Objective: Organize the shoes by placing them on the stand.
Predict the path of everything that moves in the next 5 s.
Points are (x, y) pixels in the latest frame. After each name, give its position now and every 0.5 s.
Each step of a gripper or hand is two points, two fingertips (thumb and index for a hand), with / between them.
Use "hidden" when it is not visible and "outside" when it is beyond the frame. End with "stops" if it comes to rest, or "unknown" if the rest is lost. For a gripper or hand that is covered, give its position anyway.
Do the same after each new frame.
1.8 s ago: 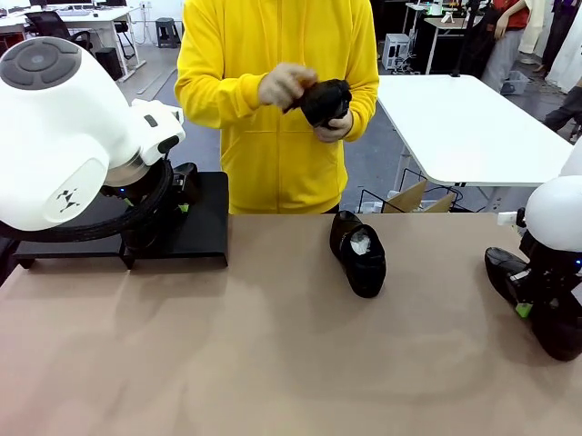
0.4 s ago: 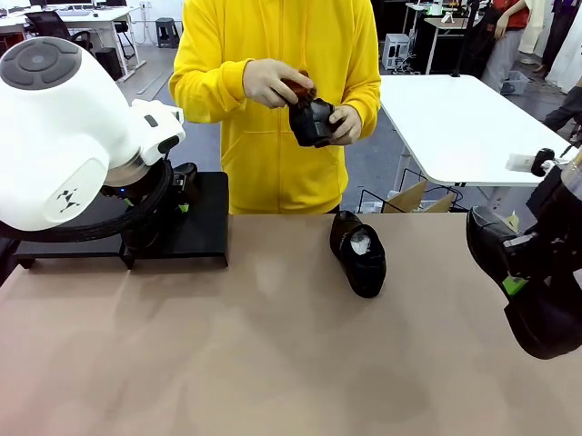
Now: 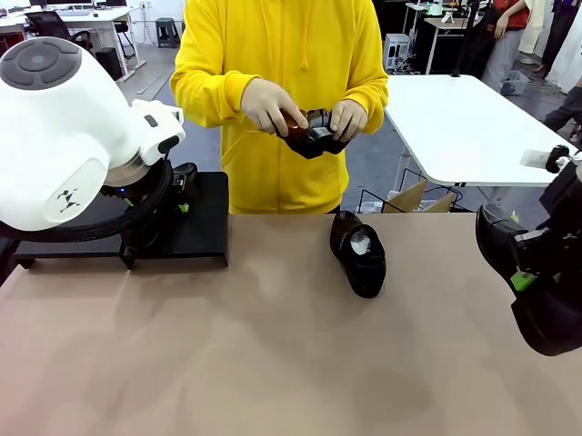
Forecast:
black leather shoe: (535, 283) (457, 332) (371, 352) (348, 356) (326, 360) stops
black leather shoe: (315, 134) (314, 145) (316, 150) (316, 149) (316, 148) (318, 136) (320, 124) (323, 112) (334, 107) (345, 102) (348, 102)
brown shoe brush: (293, 122) (306, 132) (302, 131) (304, 129) (306, 127) (304, 117) (302, 107) (299, 97) (304, 94) (310, 90) (313, 88)
hand on the left: (294, 110)/(306, 126) (311, 118)/(329, 134) (307, 117)/(325, 132) (309, 115)/(327, 129) (311, 113)/(329, 127) (306, 102)/(321, 117) (301, 92)/(312, 107) (296, 82)/(304, 97) (309, 76)/(310, 94) (321, 70)/(317, 90) (325, 68)/(323, 83)
hand on the right: (334, 126)/(336, 139) (327, 124)/(332, 138) (331, 124)/(338, 143) (331, 123)/(338, 140) (331, 122)/(338, 138) (335, 117)/(339, 134) (339, 111)/(340, 131) (343, 106)/(340, 127) (345, 110)/(334, 126) (348, 115)/(328, 124) (346, 115)/(324, 121)
robot's left gripper: (185, 204)/(138, 197) (185, 204)/(138, 197) (185, 204)/(138, 197) (185, 204)/(138, 197) (185, 204)/(138, 197) (185, 204)/(138, 197) (185, 204)/(138, 197) (185, 204)/(138, 197) (185, 204)/(138, 197) (232, 268)/(181, 266) (249, 297)/(195, 301)
robot's right gripper: (521, 286)/(518, 286) (439, 338)/(436, 338) (355, 360)/(352, 360) (316, 364)/(312, 364) (317, 354)/(299, 352) (337, 341)/(290, 337) (345, 339)/(287, 334) (344, 338)/(286, 333) (418, 338)/(358, 328) (562, 317)/(499, 278) (579, 327)/(519, 284)

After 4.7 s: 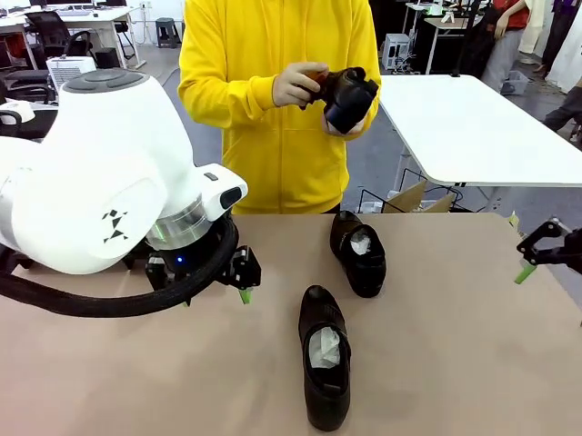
black leather shoe: (326, 360) (326, 360) (326, 360) (326, 360) (326, 360) (326, 360) (326, 360) (315, 326) (232, 257) (230, 240) (218, 211)
black leather shoe: (349, 100) (348, 103) (346, 106) (348, 108) (353, 108) (356, 116) (349, 121) (375, 128) (382, 131) (377, 114) (369, 104)
brown shoe brush: (312, 89) (313, 88) (315, 87) (315, 88) (310, 95) (319, 103) (334, 94) (316, 122) (317, 117) (321, 106) (324, 101)
hand on the left: (326, 67)/(319, 89) (324, 68)/(325, 79) (322, 69)/(330, 69) (320, 71)/(334, 66) (320, 79)/(335, 79) (327, 87)/(343, 87) (345, 75)/(361, 72) (325, 107)/(340, 108) (322, 103)/(336, 102) (323, 92)/(333, 102) (326, 88)/(334, 103)
hand on the right: (349, 116)/(326, 124) (344, 114)/(323, 120) (339, 112)/(321, 116) (342, 113)/(326, 117) (348, 115)/(338, 126) (354, 114)/(348, 145) (355, 113)/(346, 147) (372, 103)/(367, 154) (372, 112)/(367, 154) (363, 117)/(352, 141) (352, 117)/(338, 129)
robot's left gripper: (247, 295)/(193, 297) (251, 300)/(196, 304) (307, 347)/(250, 353) (323, 355)/(269, 358) (326, 364)/(277, 367) (319, 366)/(292, 368) (310, 367)/(307, 367) (302, 340)/(299, 340) (219, 267)/(217, 267) (225, 270)/(222, 270) (203, 219)/(201, 219)

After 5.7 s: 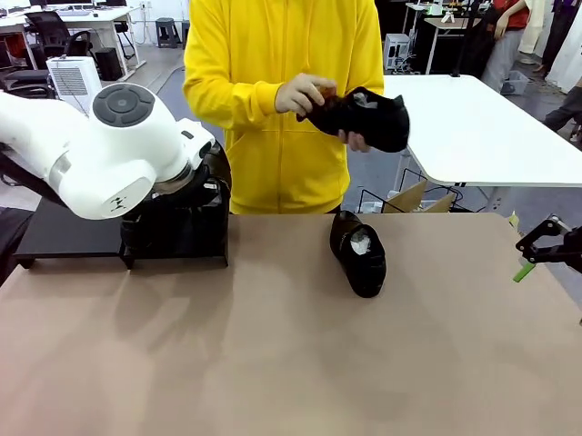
black leather shoe: (361, 119) (351, 124) (357, 124) (363, 124) (359, 113) (354, 109) (356, 127) (339, 130) (356, 148) (397, 201) (413, 244)
brown shoe brush: (316, 103) (327, 103) (325, 110) (322, 117) (322, 110) (311, 104) (280, 114) (249, 125) (257, 132) (268, 139) (270, 140)
hand on the left: (321, 86)/(336, 85) (336, 84)/(353, 82) (333, 92)/(350, 90) (330, 99)/(347, 98) (328, 95)/(342, 101) (315, 91)/(324, 106) (283, 99)/(289, 118) (252, 112)/(258, 132) (260, 120)/(266, 140) (272, 127)/(274, 148) (274, 128)/(273, 150)
hand on the right: (356, 114)/(341, 133) (356, 113)/(349, 147) (359, 107)/(355, 147) (363, 102)/(361, 146) (353, 109)/(345, 136) (347, 114)/(329, 128) (360, 106)/(334, 136) (345, 100)/(323, 138) (354, 121)/(356, 151) (386, 177)/(422, 196) (401, 219)/(439, 241)
robot's left gripper: (198, 206)/(196, 206) (194, 208)/(192, 209) (198, 203)/(184, 205) (194, 185)/(161, 190) (194, 187)/(160, 193) (193, 185)/(160, 190) (185, 174)/(146, 184) (178, 208)/(134, 222) stops
robot's right gripper: (580, 323)/(519, 280) (580, 323)/(519, 280) (580, 323)/(519, 280) (580, 323)/(519, 280) (580, 323)/(519, 280) (580, 323)/(519, 280) (580, 324)/(519, 280) (580, 323)/(519, 280) (532, 282)/(474, 252) (486, 274)/(434, 254) (558, 287)/(498, 257)

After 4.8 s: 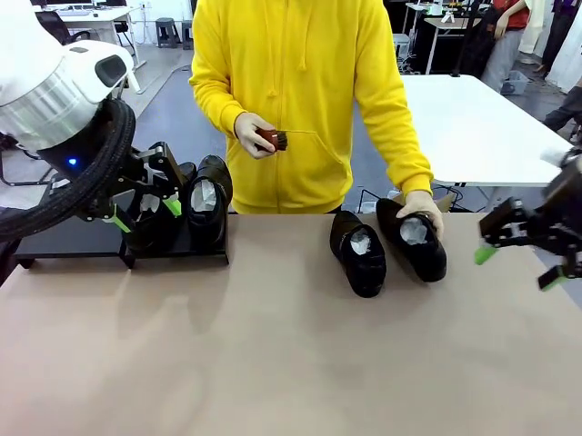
black leather shoe: (412, 240) (416, 251) stops
brown shoe brush: (271, 140) (269, 141) (266, 140) (259, 140) (246, 142) (266, 165) (270, 168) stops
hand on the left: (275, 128)/(274, 150) (272, 129)/(272, 151) (267, 128)/(269, 150) (260, 128)/(267, 149) (248, 131)/(254, 152) (270, 156)/(269, 177) (274, 158)/(272, 179) stops
hand on the right: (398, 215)/(437, 236) (405, 225)/(442, 248) (408, 205)/(426, 208) (341, 197)/(349, 202) (323, 197)/(327, 203) (335, 207)/(342, 215) (341, 208)/(348, 215) stops
robot's right gripper: (533, 288)/(477, 261) (562, 289)/(501, 258) (539, 277)/(478, 253) (442, 235)/(393, 235) (418, 230)/(374, 235) (413, 232)/(371, 238) (397, 237)/(362, 241) (391, 239)/(367, 241) (386, 251)/(362, 253) (377, 256)/(369, 256) (379, 256)/(376, 256)

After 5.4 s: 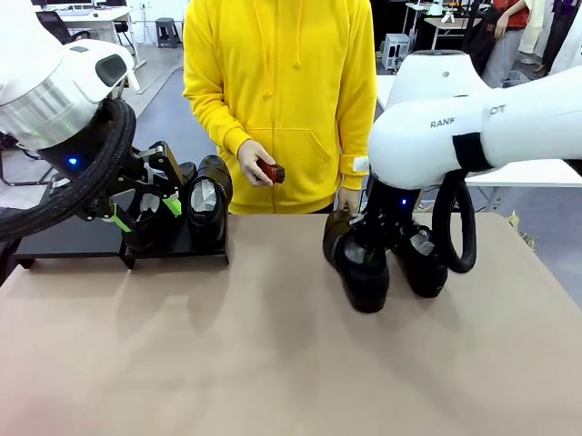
black leather shoe: (356, 261) (314, 320) (294, 353) (293, 361) stops
robot's left gripper: (177, 208)/(132, 221) (177, 208)/(132, 221) (177, 208)/(132, 221) (177, 208)/(132, 221) (177, 208)/(132, 221) (177, 208)/(132, 221) (177, 208)/(132, 221) (213, 222)/(165, 235) (307, 271)/(251, 300) (306, 272)/(250, 299) (363, 343)/(315, 365)
robot's right gripper: (377, 260)/(375, 260) (328, 333)/(325, 333) (312, 356)/(308, 356) (317, 358)/(290, 361) (334, 343)/(284, 349) (333, 345)/(283, 351) (331, 343)/(281, 349) (426, 298)/(369, 301) (508, 318)/(442, 304) (532, 308)/(464, 295) outside/(547, 282)

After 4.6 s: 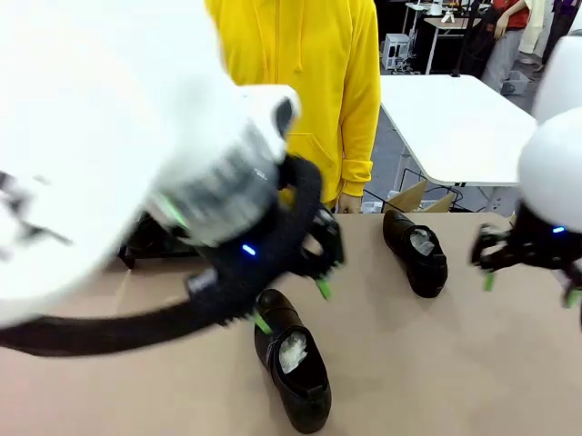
black leather shoe: (293, 361) (293, 361) (293, 361) (293, 361) (293, 361) (293, 361) (294, 361) (289, 350) (278, 325) (269, 320) (233, 246)
robot's left gripper: (324, 289)/(268, 316) (358, 344)/(312, 364) (363, 342)/(322, 357) (357, 337)/(319, 350) (351, 341)/(314, 354) (343, 351)/(308, 362) (329, 356)/(317, 360) (320, 363)/(318, 364) (329, 331)/(327, 332) (292, 305)/(289, 306) (282, 266)/(279, 266)
robot's right gripper: (560, 305)/(490, 287) outside/(541, 282) outside/(532, 284) stops

